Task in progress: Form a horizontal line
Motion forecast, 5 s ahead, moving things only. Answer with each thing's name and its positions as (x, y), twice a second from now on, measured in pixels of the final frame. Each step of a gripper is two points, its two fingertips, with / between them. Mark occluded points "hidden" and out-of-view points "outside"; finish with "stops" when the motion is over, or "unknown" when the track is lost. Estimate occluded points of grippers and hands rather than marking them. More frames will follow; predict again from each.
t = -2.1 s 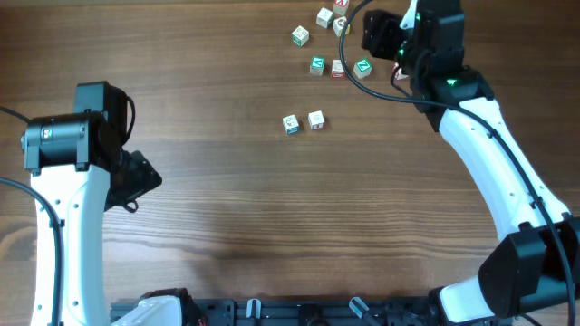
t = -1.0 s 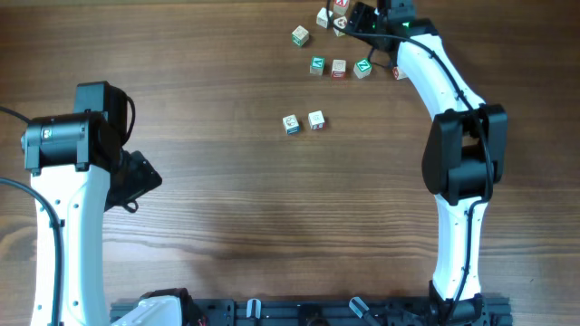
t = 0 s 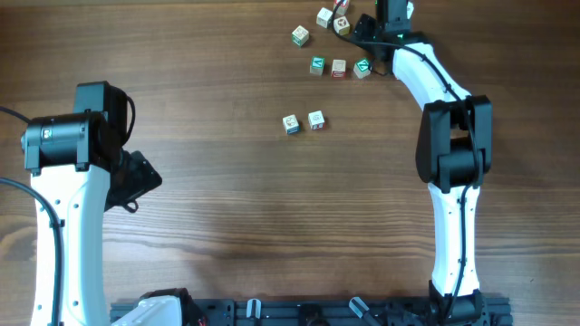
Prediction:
robot's right gripper: (359, 29)/(386, 42) (372, 30)/(387, 37) (377, 34)/(386, 36) (377, 9)/(388, 11) (344, 87)/(354, 88) (340, 110)/(350, 109) (329, 117)/(342, 117) (329, 122)/(350, 122) (331, 97)/(354, 98) (308, 88)/(309, 88) (265, 128)/(265, 128)

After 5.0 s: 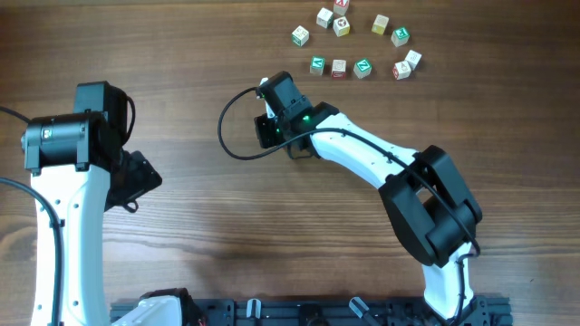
robot's right gripper: (265, 128)/(265, 128) (275, 126)/(275, 126) (281, 121)/(281, 121) (283, 118)/(283, 118) (284, 115)/(284, 115) (300, 89)/(300, 89) (318, 92)/(319, 92) (317, 102)/(318, 102) (317, 105)/(317, 105) (316, 101)/(317, 101) (326, 111)/(326, 111)

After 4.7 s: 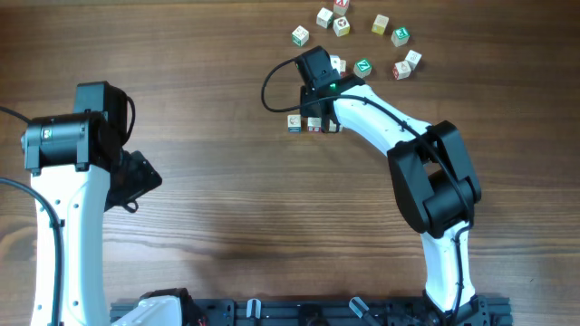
wooden block with red side: (314, 123) (312, 128) (312, 128) (311, 127) (310, 128) (310, 127) (308, 125) (307, 125) (301, 127) stops
pale wooden block: (335, 122) (335, 122) (335, 122) hidden (350, 126) stops
robot's right gripper: (321, 102)/(321, 102) (324, 114)/(324, 114) (335, 114)/(335, 114) (331, 131)/(331, 131) (323, 126)/(324, 126) (321, 121)/(321, 121) (317, 117)/(317, 117) (316, 127)/(317, 127) (319, 127)/(320, 127) (315, 126)/(315, 126) (312, 121)/(312, 121)

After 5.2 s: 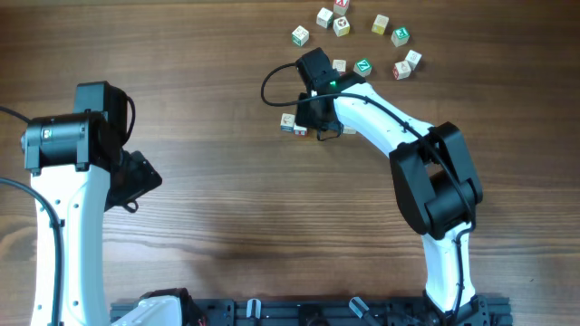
robot's right gripper: (311, 120)/(311, 120) (310, 117)/(310, 117) (310, 87)/(310, 88) (283, 96)/(283, 96) (286, 108)/(286, 108) (286, 109)/(287, 109) (287, 110)/(288, 110) (274, 104)/(274, 104) (269, 118)/(270, 118) (276, 118)/(276, 118) (277, 117)/(278, 117)

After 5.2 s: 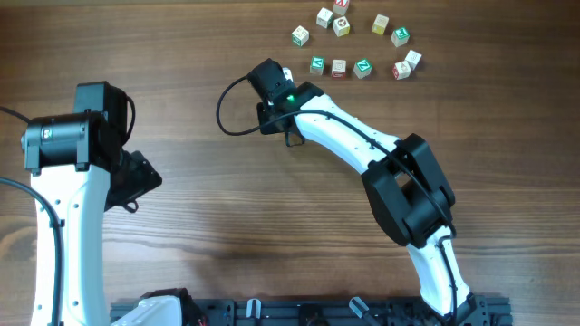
pale wooden block: hidden (350, 126) (350, 126) (350, 126) (349, 126) (342, 124) (333, 122) (325, 120) (321, 119) stops
robot's right gripper: (277, 117)/(277, 117) (276, 122)/(276, 122) (273, 113)/(273, 113) (343, 103)/(343, 103) (370, 120)/(370, 120) (357, 123)/(358, 123) (341, 113)/(341, 113) (334, 113)/(334, 113) (331, 113)/(331, 113) (327, 106)/(327, 106) (324, 111)/(324, 111)

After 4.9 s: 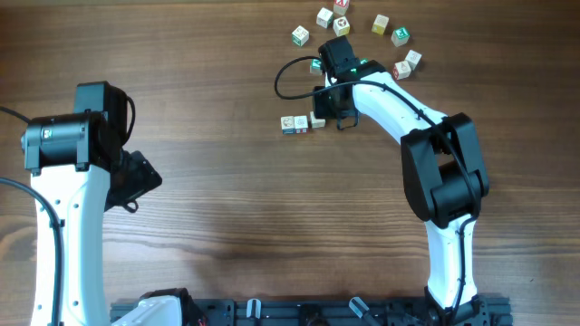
robot's right gripper: (325, 110)/(326, 110) (323, 112)/(324, 112) (321, 91)/(322, 91) (316, 104)/(316, 104) (313, 105)/(313, 105) (334, 109)/(334, 109) (323, 115)/(323, 115) (327, 119)/(327, 119) (312, 97)/(313, 97) (312, 105)/(312, 105) (312, 106)/(313, 106)

